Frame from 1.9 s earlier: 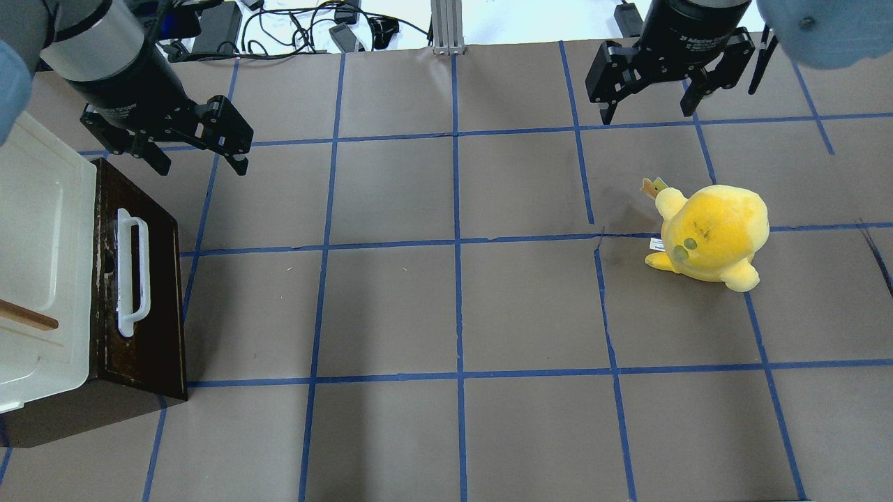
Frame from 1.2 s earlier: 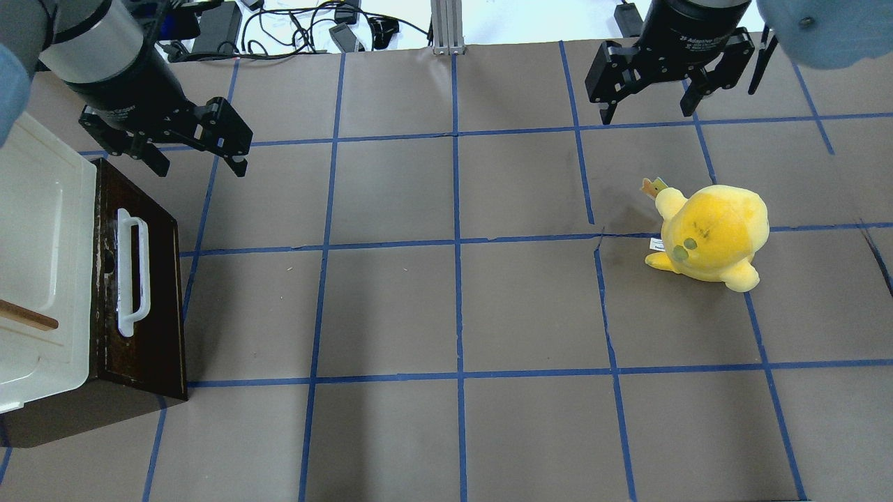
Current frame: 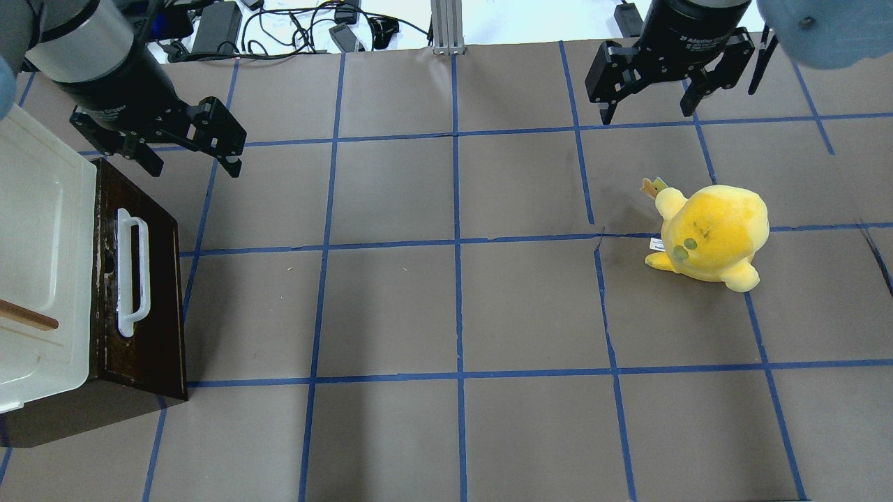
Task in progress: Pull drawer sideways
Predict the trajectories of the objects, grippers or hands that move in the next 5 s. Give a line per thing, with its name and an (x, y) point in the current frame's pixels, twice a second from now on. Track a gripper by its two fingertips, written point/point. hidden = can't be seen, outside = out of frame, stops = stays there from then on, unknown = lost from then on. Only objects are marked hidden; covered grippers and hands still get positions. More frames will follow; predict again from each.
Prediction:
robot's left gripper: (165, 172)/(237, 171) (166, 173)/(237, 172) (163, 166)/(235, 165) (156, 167)/(226, 164) (154, 201)/(225, 196) (172, 222)/(239, 219) (164, 234)/(227, 235) (150, 233)/(210, 238) (149, 246)/(206, 251) (142, 251)/(192, 255) (138, 254)/(187, 259)

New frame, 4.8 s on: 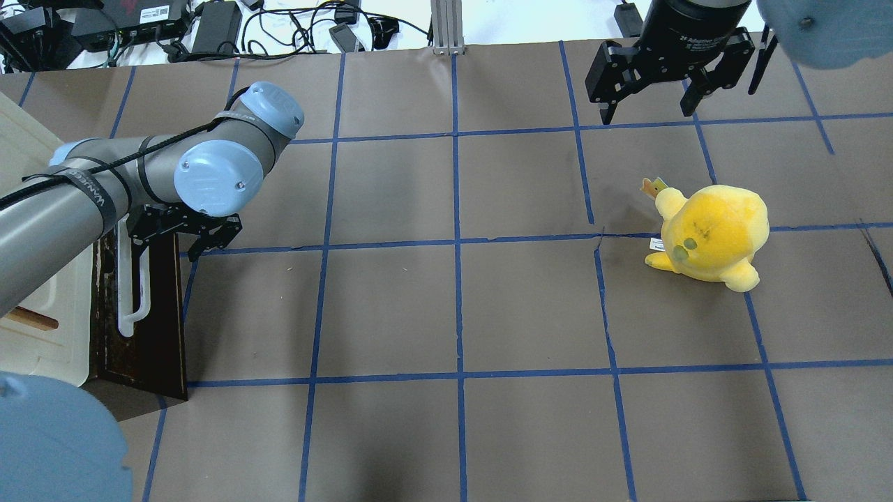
robot's left gripper: (138, 253)/(189, 258) (138, 258)/(184, 263) (133, 266)/(176, 270) (132, 268)/(173, 272) (133, 269)/(170, 273) (129, 270)/(165, 274) (128, 271)/(161, 273) (133, 271)/(153, 273) stops

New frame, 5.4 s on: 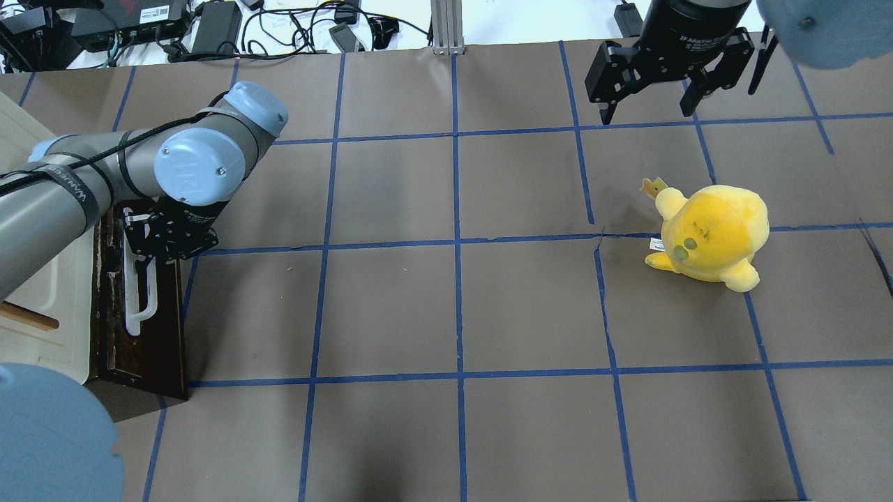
wooden drawer with white handle: (74, 286) (79, 285) (90, 283) (101, 282) (105, 279) (110, 278) (117, 278) (123, 276) (132, 274) (142, 272) (154, 269)
robot's left gripper: (140, 271)/(152, 272) (145, 267)/(156, 268) (156, 266)/(167, 267) (171, 267)/(182, 268) (173, 262)/(184, 263) (176, 261)/(187, 262) (185, 262)/(196, 262) (191, 259)/(202, 260) (200, 255)/(210, 256) (212, 253)/(222, 253) (224, 250)/(234, 250)

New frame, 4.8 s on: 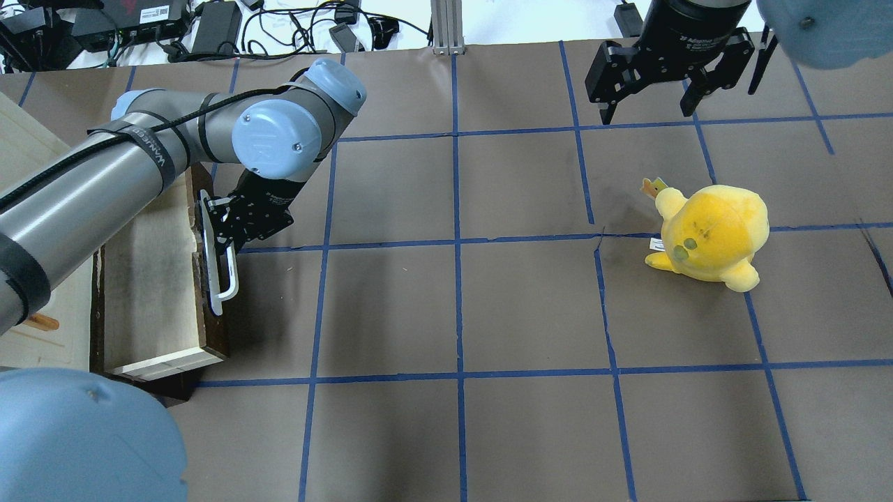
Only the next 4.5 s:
wooden drawer with white handle: (149, 271) (161, 268) (166, 266) stops
robot's left gripper: (220, 251)/(230, 252) (232, 246)/(242, 247) (238, 245)/(248, 246) (227, 239)/(266, 240) (222, 214)/(281, 215) (232, 182)/(298, 183) (222, 153)/(292, 151) (193, 132)/(263, 128) (185, 142)/(257, 142) (178, 159)/(252, 161)

